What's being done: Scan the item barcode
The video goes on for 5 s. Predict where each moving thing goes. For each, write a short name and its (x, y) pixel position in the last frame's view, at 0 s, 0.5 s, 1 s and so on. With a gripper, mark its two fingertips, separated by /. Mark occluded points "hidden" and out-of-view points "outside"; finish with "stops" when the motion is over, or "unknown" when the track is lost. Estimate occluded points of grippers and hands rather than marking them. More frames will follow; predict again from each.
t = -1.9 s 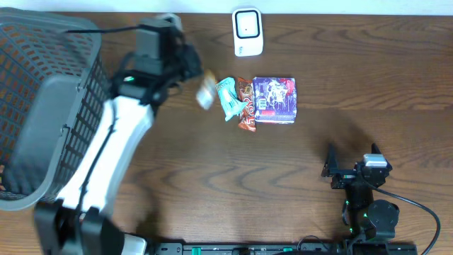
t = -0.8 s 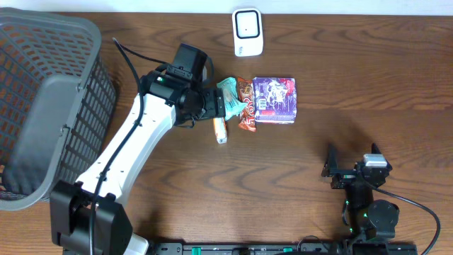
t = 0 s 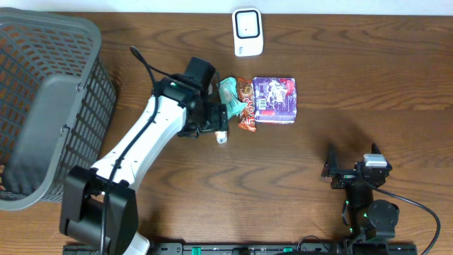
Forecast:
small orange and white pack: (221, 128) (221, 128) (218, 125) (211, 101) (212, 99) (213, 101) (209, 101) (209, 101) (208, 101) (208, 101) hidden
robot's left gripper: (197, 125)/(225, 125) (206, 130)/(229, 130) (216, 126)/(219, 126) (217, 98)/(219, 98) (213, 101)/(215, 100) (200, 105)/(214, 102) (190, 92)/(205, 89) (191, 96)/(202, 94) (209, 96)/(210, 96) (212, 100)/(213, 100) (197, 100)/(199, 100)

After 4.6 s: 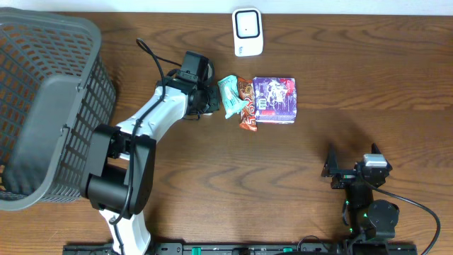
small orange and white pack: (207, 101) hidden hidden hidden (192, 98) (192, 98) hidden hidden (215, 98) (218, 102) (215, 106)
robot's left gripper: (211, 102)/(212, 102) (196, 100)/(197, 100) (195, 98)/(196, 98) (183, 88)/(208, 86) (176, 91)/(204, 90) (180, 95)/(197, 95) (186, 102)/(194, 103) (202, 99)/(205, 98) (215, 105)/(218, 105) (220, 107)/(222, 106) (224, 106)/(233, 101)

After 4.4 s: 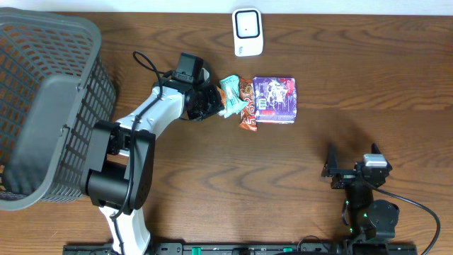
small orange and white pack: (219, 101) (215, 105) (212, 109) (209, 113) stops
grey plastic basket: (51, 108) (51, 108) (51, 108) (51, 108) (51, 108) (51, 108) (51, 108) (51, 108) (47, 103) (44, 101) (44, 101)
robot's left gripper: (219, 107)/(222, 106) (222, 107)/(229, 103) (212, 102)/(225, 94) (183, 106)/(203, 97) (176, 100)/(194, 93) (151, 105)/(178, 99) (141, 105)/(148, 104) (98, 97)/(100, 96) (85, 85)/(86, 84) (93, 75)/(95, 74) (63, 116)/(64, 115)

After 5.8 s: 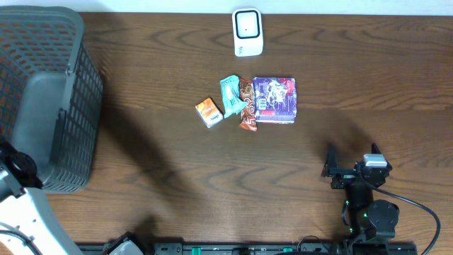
grey plastic basket: (44, 101) (44, 92) (46, 83) stops
robot's left gripper: outside outside outside outside (53, 86)/(69, 73) (158, 90)/(191, 93) (163, 105)/(197, 109) stops
robot's right gripper: (331, 144)/(371, 144) (331, 144)/(371, 144) (331, 144)/(371, 144) (331, 144)/(371, 144) (331, 144)/(371, 144) (331, 144)/(371, 144) (331, 144)/(371, 144) (331, 144)/(371, 144) (326, 144)/(365, 142) (323, 154)/(349, 134) (315, 122)/(347, 114)

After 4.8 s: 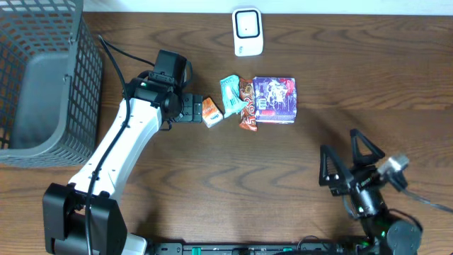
robot's right gripper: (323, 143)/(351, 129) (305, 106)/(336, 103) (293, 97)/(319, 98) (290, 99)/(317, 100) (287, 101)/(315, 103) (289, 101)/(318, 102) (291, 101)/(321, 104) (292, 101)/(322, 104) (293, 103)/(322, 106) (295, 95)/(322, 98) (278, 95)/(302, 100)

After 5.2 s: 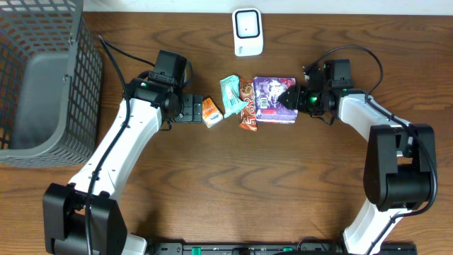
purple and red square packet: (275, 100) (290, 103) (321, 98) (317, 99) (293, 102) (290, 103) (290, 103) (289, 103) (286, 101) (277, 72) (269, 43)
robot's right gripper: (281, 99)/(295, 102) (304, 101)/(304, 101) (342, 92)/(342, 92) (303, 95)/(319, 92) (263, 91)/(291, 85) (290, 81)/(323, 81) (309, 84)/(336, 88) (295, 100)/(312, 104) (298, 108)/(298, 108) (282, 77)/(282, 77) (267, 36)/(267, 36)

